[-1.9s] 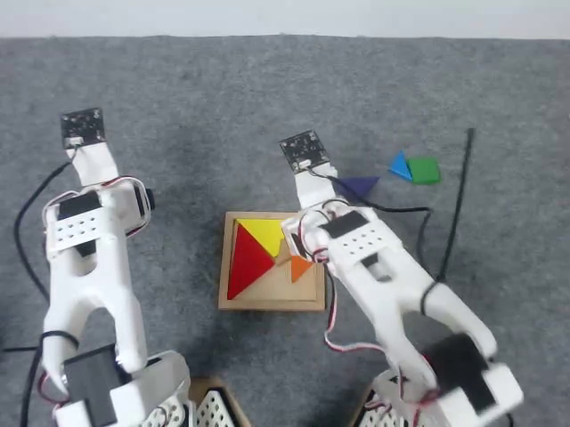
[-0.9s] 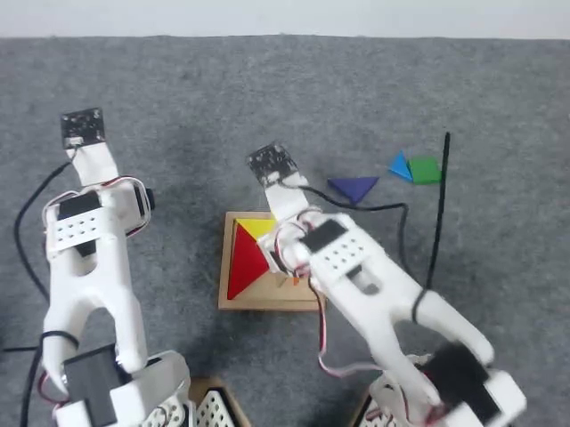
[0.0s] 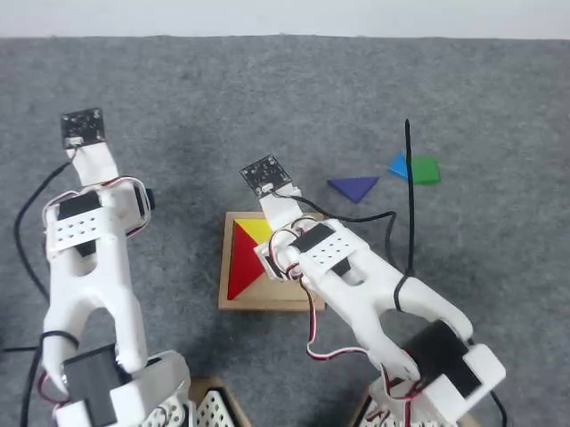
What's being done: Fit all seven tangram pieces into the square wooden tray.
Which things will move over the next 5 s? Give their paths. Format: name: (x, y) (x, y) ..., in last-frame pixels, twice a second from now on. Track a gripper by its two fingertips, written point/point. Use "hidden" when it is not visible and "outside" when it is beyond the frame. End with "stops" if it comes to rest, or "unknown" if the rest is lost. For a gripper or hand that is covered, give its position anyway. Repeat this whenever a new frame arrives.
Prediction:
green square: (424, 170) (424, 170) (424, 170) (424, 170) (424, 171) (424, 173) (423, 174) (424, 183) (422, 197) (337, 231) hidden
right gripper: (289, 262)/(303, 254) (295, 264)/(308, 257) (298, 263)/(311, 256) (309, 253)/(324, 247) (339, 234)/(357, 228) (369, 208)/(390, 202) (398, 183)/(422, 177) (411, 181)/(437, 175) (408, 192)/(436, 192) (323, 233)/(349, 222) (296, 255)/(319, 240)

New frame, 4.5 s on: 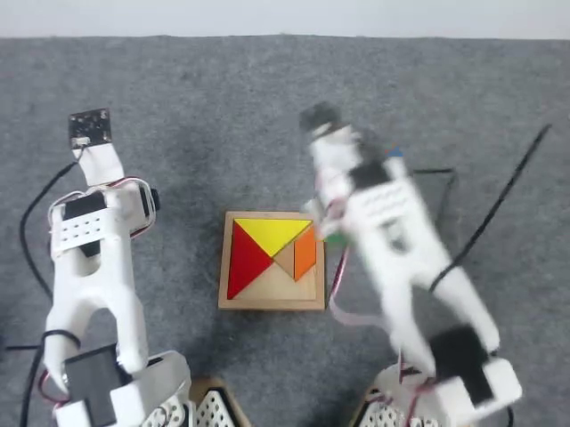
green square: (337, 231) hidden hidden hidden (271, 278) stops
right gripper: (323, 233)/(349, 222) (296, 255)/(319, 240) (268, 277)/(288, 258) (267, 294)/(285, 274) (268, 287)/(286, 267) (263, 283)/(281, 264) (262, 284)/(280, 265) (262, 285)/(280, 266) (262, 285)/(280, 266) (263, 285)/(280, 266) (282, 275)/(296, 262)

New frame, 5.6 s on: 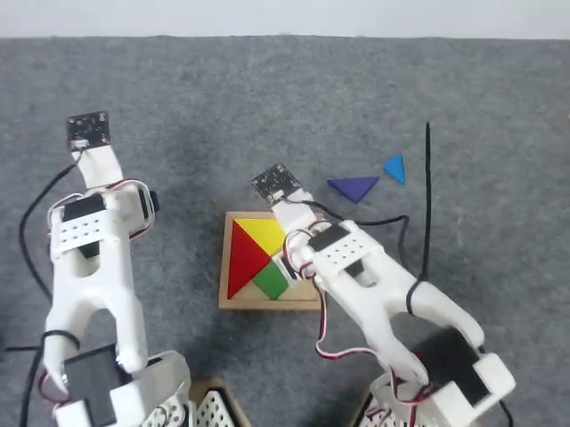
purple triangle: (354, 187) (354, 187) hidden hidden (374, 229) hidden hidden hidden hidden (397, 243) hidden
right gripper: (287, 271)/(300, 262) (307, 243)/(322, 235) (349, 189)/(370, 179) (354, 202)/(375, 191) (358, 215)/(381, 203) (362, 227)/(385, 212) (367, 238)/(388, 220) (372, 245)/(392, 225) (379, 245)/(399, 226) (368, 259)/(383, 239) (329, 293)/(334, 270)

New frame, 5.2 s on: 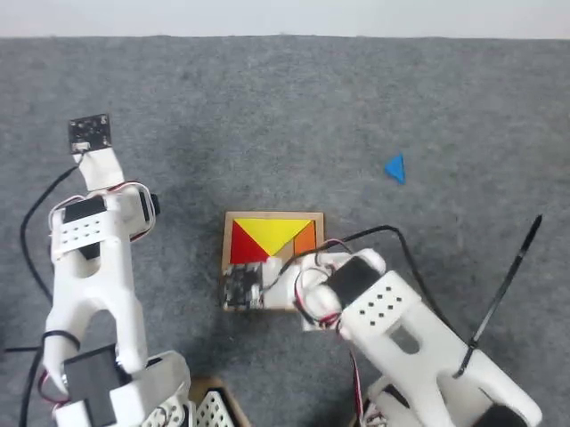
right gripper: (313, 307)/(314, 282) (312, 304)/(302, 281) (306, 295)/(294, 273) (305, 294)/(291, 273) (307, 290)/(291, 270) (340, 242)/(341, 224) (369, 197)/(386, 183) (383, 167)/(408, 163) (384, 160)/(410, 161) (383, 160)/(408, 164) (380, 170)/(405, 173)

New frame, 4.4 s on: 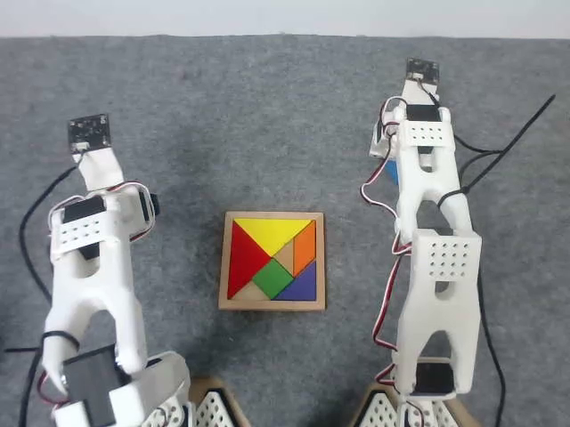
small blue triangle: (396, 171) (394, 177) (392, 183) (390, 190) (387, 194) (386, 197) (379, 201) (347, 212) hidden hidden hidden
right gripper: (384, 158)/(409, 163) (381, 168)/(406, 171) (378, 179)/(403, 180) (374, 189)/(400, 187) (372, 194)/(397, 190) (371, 195)/(396, 191) (364, 199)/(388, 194) (334, 214)/(356, 205) (300, 234)/(322, 225) (266, 255)/(287, 250) (242, 262)/(264, 269)

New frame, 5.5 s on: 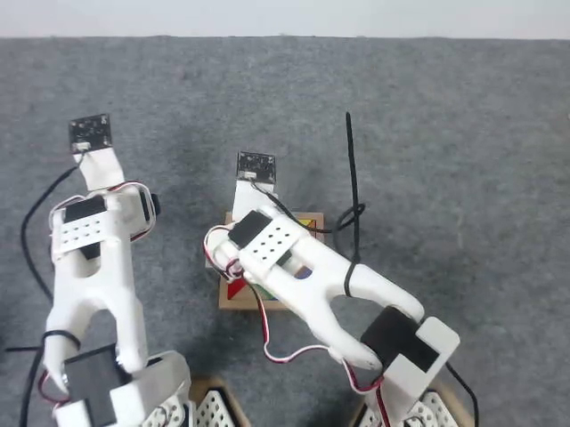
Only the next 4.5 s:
left gripper: (139, 208)/(155, 204) (139, 208)/(155, 204) (182, 216)/(198, 218) (211, 244)/(224, 252) (221, 262)/(234, 270) (231, 271)/(243, 280) (240, 276)/(252, 285) (248, 280)/(261, 290) (235, 278)/(247, 287) (222, 275)/(233, 285)
right gripper: (233, 269)/(256, 271) (231, 246)/(259, 249) (368, 237)/(395, 236) (411, 271)/(433, 267) stops

